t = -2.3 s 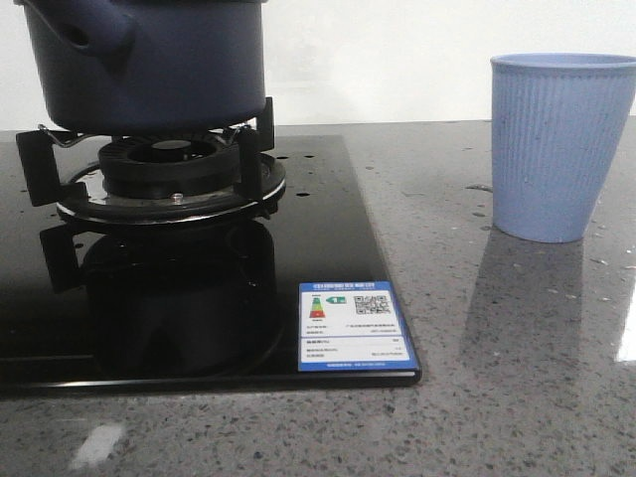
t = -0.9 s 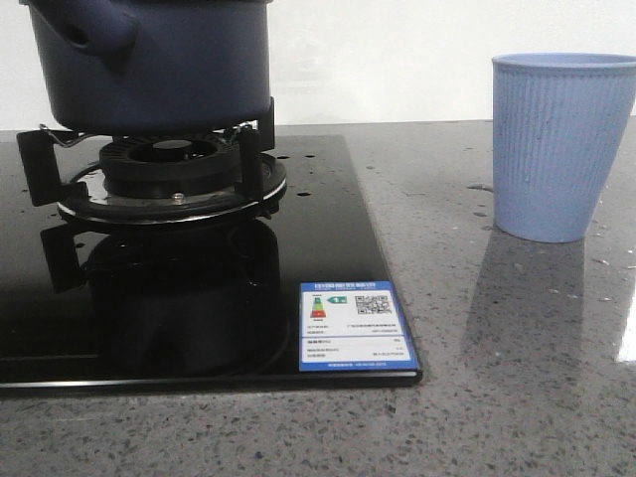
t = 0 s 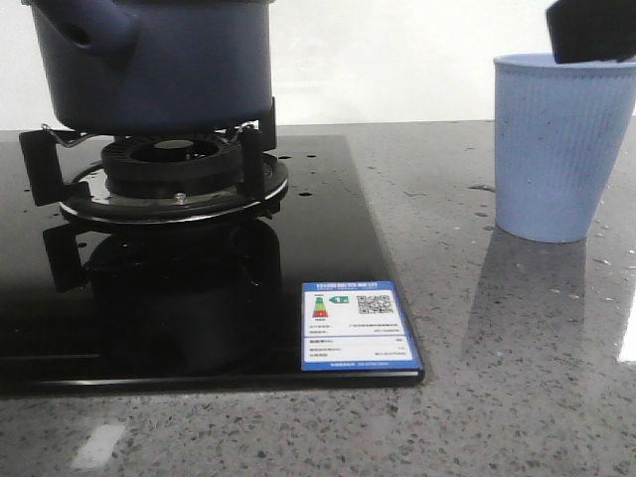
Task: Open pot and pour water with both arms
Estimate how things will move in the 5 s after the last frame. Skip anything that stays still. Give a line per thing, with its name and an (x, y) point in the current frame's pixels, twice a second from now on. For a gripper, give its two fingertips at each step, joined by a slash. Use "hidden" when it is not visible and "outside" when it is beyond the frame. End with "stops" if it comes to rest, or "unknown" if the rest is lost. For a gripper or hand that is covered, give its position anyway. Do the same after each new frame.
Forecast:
light blue ribbed cup: (558, 147) (558, 147) (558, 147) (550, 146) (535, 144) (530, 142) (524, 141) (516, 122) (503, 77) hidden hidden
right gripper: (554, 40)/(621, 42) outside outside (542, 89)/(595, 90) (487, 114)/(546, 108) (469, 122)/(533, 114) (451, 131)/(520, 120) (437, 119)/(509, 109) (427, 77)/(502, 72) outside outside

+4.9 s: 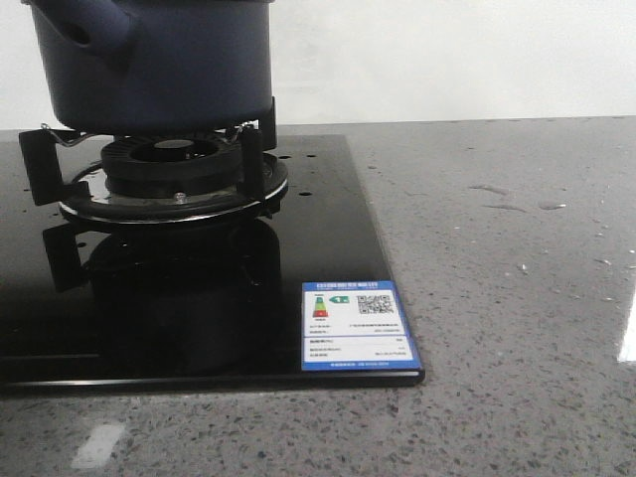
light blue ribbed cup: hidden hidden hidden hidden hidden hidden hidden hidden (586, 8) (566, 78) (554, 131)

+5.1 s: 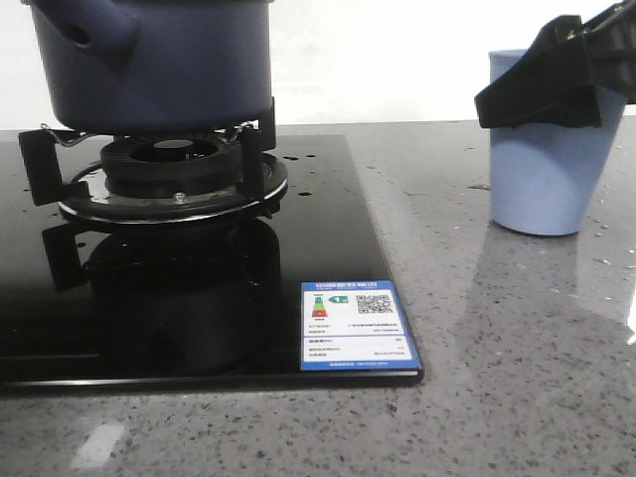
light blue ribbed cup: (553, 140) (578, 54) (604, 8) (587, 96) (562, 148) stops
right gripper: (478, 111)/(541, 105) (507, 3)/(566, 5) outside (513, 46)/(570, 48) (471, 78)/(545, 80) outside outside outside outside outside outside

